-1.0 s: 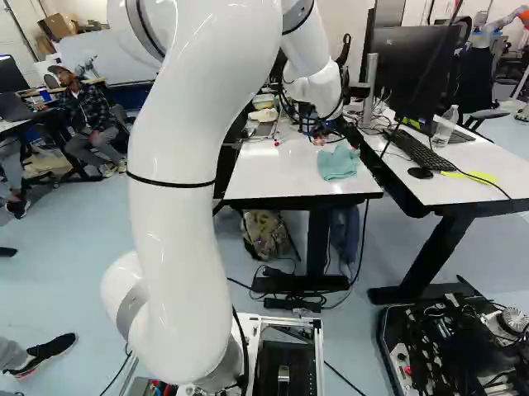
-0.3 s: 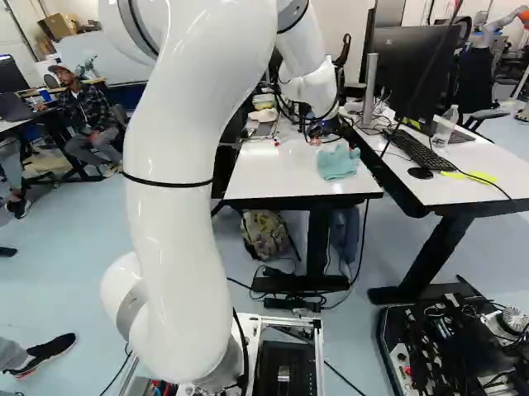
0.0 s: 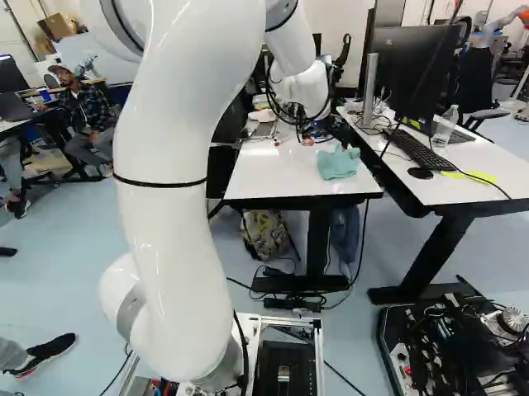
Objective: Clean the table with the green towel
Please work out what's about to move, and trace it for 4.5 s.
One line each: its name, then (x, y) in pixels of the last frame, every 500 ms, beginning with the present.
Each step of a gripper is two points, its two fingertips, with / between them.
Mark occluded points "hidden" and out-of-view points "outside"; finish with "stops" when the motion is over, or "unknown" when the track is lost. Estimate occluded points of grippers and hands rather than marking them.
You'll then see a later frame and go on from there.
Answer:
robot's right gripper: (314, 150)/(345, 157) (301, 151)/(332, 157) (297, 151)/(328, 157) (294, 152)/(325, 158) (286, 154)/(317, 159) (274, 157)/(305, 161) (258, 164)/(290, 166) (244, 171)/(278, 172) (234, 177)/(270, 178) (229, 181)/(265, 181)

